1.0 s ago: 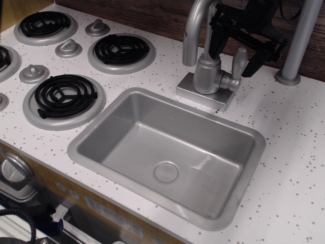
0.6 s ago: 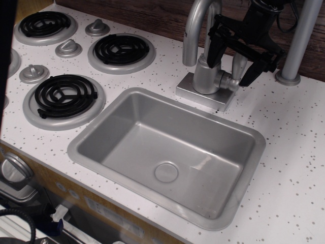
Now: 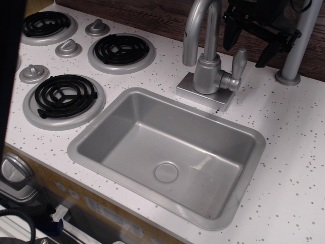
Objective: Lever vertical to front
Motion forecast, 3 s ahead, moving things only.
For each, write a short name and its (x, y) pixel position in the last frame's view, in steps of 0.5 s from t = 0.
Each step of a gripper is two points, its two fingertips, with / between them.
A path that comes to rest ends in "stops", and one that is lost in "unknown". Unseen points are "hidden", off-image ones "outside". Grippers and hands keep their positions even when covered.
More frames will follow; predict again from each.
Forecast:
silver faucet lever: (238, 68) (238, 68) (237, 69) (233, 79) (228, 89) stops
black robot gripper: (226, 50)/(258, 67) (230, 54)/(258, 69) (233, 56)/(246, 64) (229, 72)/(239, 78) (225, 89)/(232, 92) (225, 92)/(231, 95) (220, 91)/(226, 95)

